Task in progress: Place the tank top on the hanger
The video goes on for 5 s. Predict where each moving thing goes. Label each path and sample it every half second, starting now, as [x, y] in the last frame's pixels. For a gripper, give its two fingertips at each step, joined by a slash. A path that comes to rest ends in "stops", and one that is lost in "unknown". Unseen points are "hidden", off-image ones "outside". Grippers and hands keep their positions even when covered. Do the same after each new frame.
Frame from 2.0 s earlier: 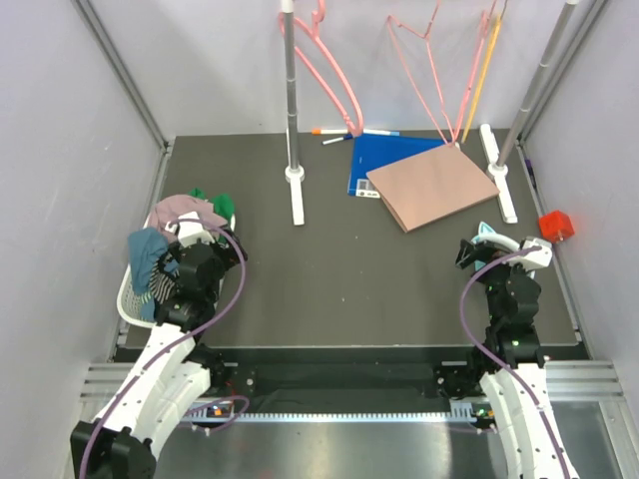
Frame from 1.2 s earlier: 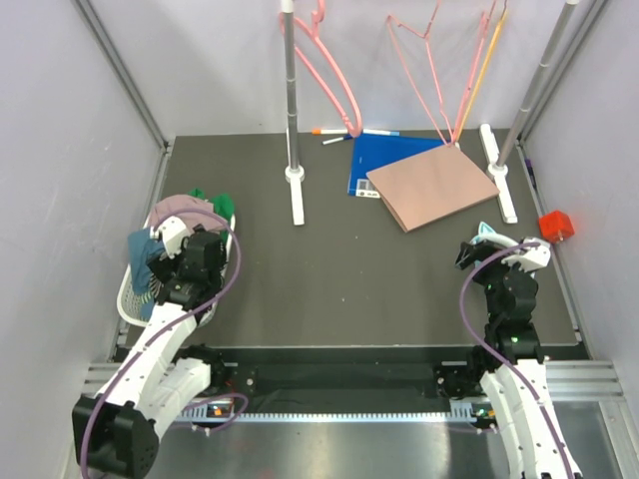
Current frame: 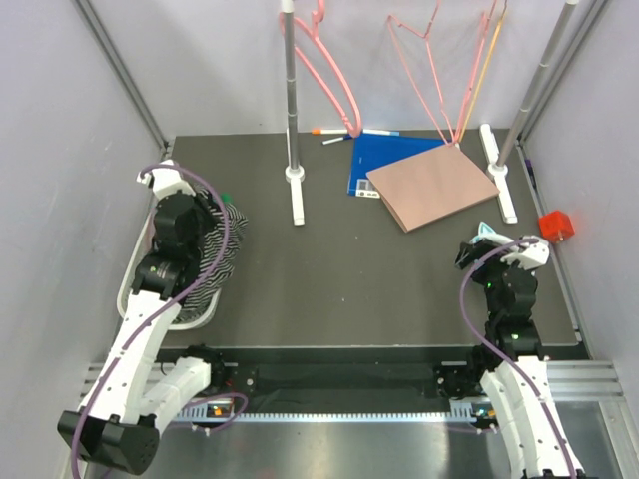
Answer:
black-and-white striped tank top: [205, 255] [202, 266] [204, 266] [204, 266] [204, 267] [194, 244] [192, 207] [209, 176] [309, 222] [350, 271] [350, 271]
robot's left gripper: [201, 201]/[201, 201] [171, 242]/[182, 233] [174, 258]/[199, 238] [178, 250]/[206, 232] [189, 253]/[200, 247] [189, 207]/[189, 207] [143, 120]/[143, 120] [164, 57]/[164, 57] [326, 150]/[326, 150] [313, 291]/[336, 307] [317, 260]/[345, 275]
robot's right gripper: [465, 243]/[496, 257] [460, 244]/[492, 257] [459, 244]/[490, 256] [455, 245]/[486, 257] [454, 246]/[484, 257] [453, 246]/[483, 257] [453, 244]/[483, 256] [450, 246]/[480, 257] [449, 246]/[480, 257] [445, 247]/[475, 256] [436, 247]/[464, 252]

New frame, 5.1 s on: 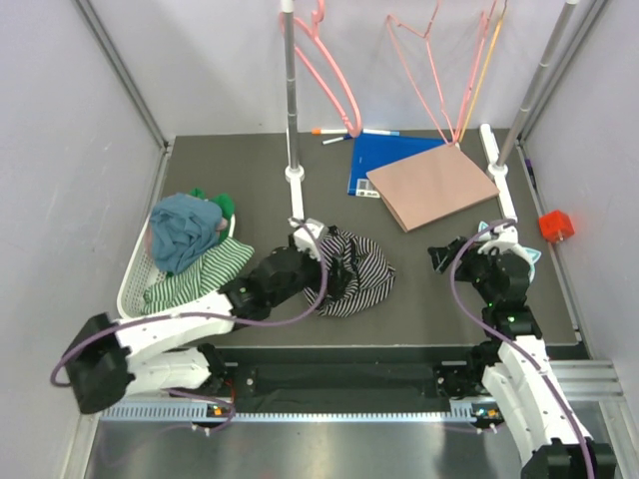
black-and-white striped tank top: [350, 271] [350, 275] [348, 275] [350, 276] [351, 277] [347, 254] [356, 229] [357, 267] stops
robot's left gripper: [325, 259]/[354, 273] [339, 270]/[349, 274] [321, 278]/[332, 281] [321, 273]/[325, 274] [333, 276]/[338, 277] [311, 195]/[311, 195] [286, 219]/[304, 223] [281, 247]/[310, 253] [277, 252]/[307, 257] [275, 259]/[304, 265] [272, 260]/[302, 266]
robot's right gripper: [430, 248]/[457, 251] [376, 264]/[399, 258] [365, 259]/[366, 259] [379, 267]/[379, 267] [387, 281]/[387, 281] [393, 223]/[393, 223] [392, 247]/[416, 244] [409, 246]/[437, 241] [408, 167]/[445, 154] [338, 135]/[374, 116] [337, 111]/[351, 106]

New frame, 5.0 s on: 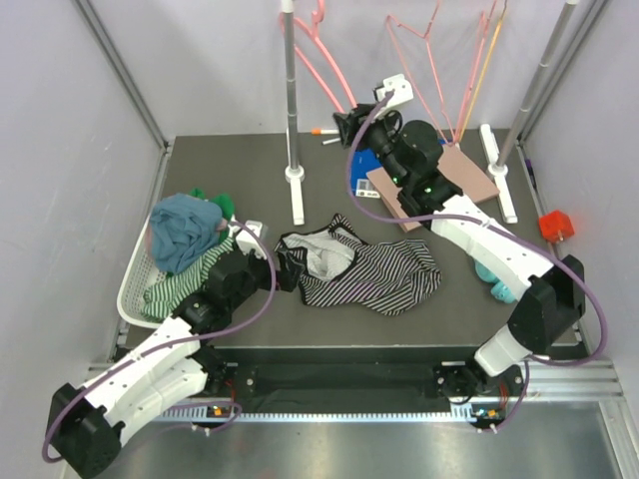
black-and-white striped tank top: [359, 267] [359, 267] [359, 267] [359, 267] [359, 267] [359, 267] [359, 267] [354, 266] [350, 266] [346, 266] [342, 265]
thick pink plastic hanger: [321, 66] [310, 63] [341, 54] [359, 115] [369, 195] [391, 206] [391, 216] [360, 240] [349, 249] [345, 250] [336, 255]
robot's left gripper: [273, 260]/[302, 266] [271, 260]/[301, 266] [270, 261]/[300, 267] [281, 267]/[310, 275] [276, 262]/[306, 264] [266, 247]/[289, 243] [282, 246]/[285, 245] [276, 221]/[276, 221] [271, 214]/[271, 214] [267, 225]/[267, 225] [268, 216]/[268, 216]
robot's right gripper: [335, 113]/[354, 106] [343, 100]/[344, 100] [371, 96]/[371, 96] [392, 161]/[393, 161] [407, 229]/[407, 229] [430, 245]/[430, 244] [432, 253]/[433, 253] [409, 266]/[410, 266] [401, 274]/[402, 273] [404, 274]/[404, 274] [395, 278]/[395, 278]

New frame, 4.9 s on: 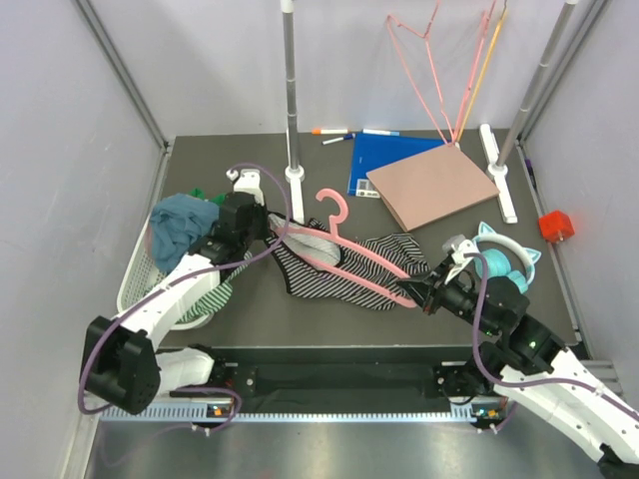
thick pink plastic hanger: [337, 255] [331, 254] [330, 257] [326, 259] [324, 252] [327, 246] [326, 245] [324, 244] [318, 245] [302, 251] [300, 251]
robot's left gripper: [266, 218]/[266, 218] [284, 220]/[284, 220] [263, 213]/[263, 213] [276, 219]/[276, 219] [307, 220]/[307, 220] [296, 212]/[318, 220] [299, 209]/[322, 220] [318, 207]/[341, 220] [329, 210]/[333, 212] [313, 219]/[317, 222] [311, 219]/[316, 222]
robot's right gripper: [397, 278]/[398, 278] [388, 276]/[388, 276] [391, 280]/[391, 279] [386, 281]/[386, 281] [382, 276]/[383, 276] [387, 271]/[387, 271] [384, 271]/[385, 271] [383, 271]/[383, 271] [380, 271]/[381, 271] [376, 272]/[398, 261] [371, 248]/[399, 242]

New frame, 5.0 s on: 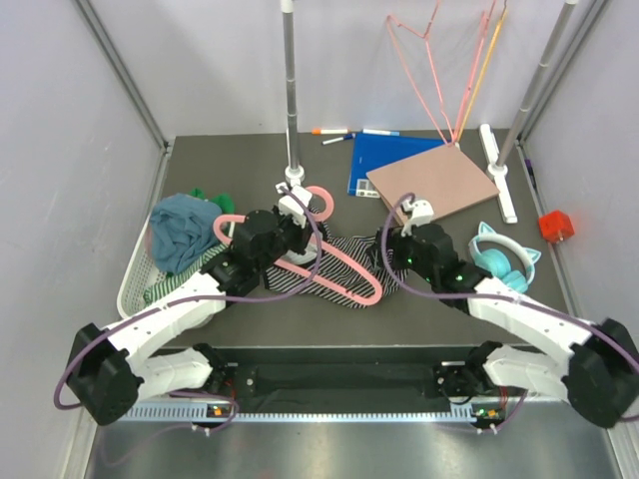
black-and-white striped tank top: [334, 265] [335, 267] [338, 272] [341, 277] [343, 276] [343, 278] [343, 278] [341, 278] [338, 281] [334, 282] [332, 283]
thick pink plastic hanger: [300, 251] [296, 251] [290, 248] [293, 253] [296, 271] [297, 273] [296, 273] [290, 269] [280, 269] [274, 265] [270, 263]
robot's left gripper: [312, 220]/[316, 223] [312, 220]/[316, 223] [293, 214]/[299, 216] [303, 222]/[307, 225] [307, 240]/[311, 243] [309, 242]/[313, 245] [309, 243]/[313, 246] [306, 241]/[311, 244] [287, 237]/[292, 240] [274, 234]/[279, 236] [267, 234]/[272, 235]
robot's right gripper: [368, 249]/[396, 243] [364, 258]/[365, 258] [390, 291]/[391, 291] [375, 267]/[398, 265] [336, 240]/[359, 234] [330, 252]/[347, 246] [336, 253]/[342, 251] [342, 251]/[342, 251] [368, 257]/[368, 257] [376, 276]/[376, 276] [372, 287]/[372, 287]

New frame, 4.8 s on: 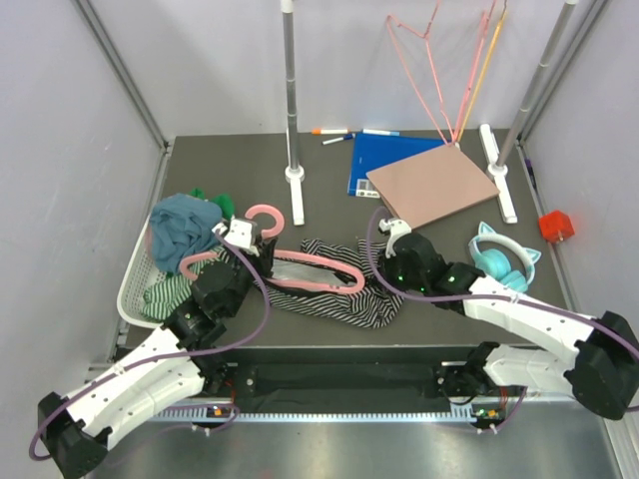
black-and-white striped tank top: [332, 282] [332, 283] [332, 283] [332, 284] [333, 284] [334, 285] [332, 285] [330, 286] [329, 287] [332, 278] [335, 268]
thick pink plastic hanger: [271, 263] [269, 262] [269, 262] [269, 262] [269, 262] [269, 262] [269, 262] [274, 267] [283, 272] [306, 256] [330, 240]
robot's left gripper: [269, 233]/[274, 235] [265, 233]/[270, 234] [265, 234]/[271, 235] [265, 233]/[271, 234] [265, 233]/[271, 234] [266, 234]/[271, 235] [266, 234]/[271, 235] [273, 235]/[278, 237] [285, 242]/[289, 245] [272, 234]/[302, 254] [258, 230]/[292, 244]
robot's right gripper: [373, 281]/[373, 281] [374, 292]/[374, 292] [375, 283]/[375, 283] [355, 269]/[355, 269] [317, 264]/[317, 264] [293, 271]/[293, 271] [284, 291]/[296, 278] [322, 276]/[343, 253] [335, 282]/[338, 278] [344, 284]/[345, 284] [360, 269]/[360, 269]

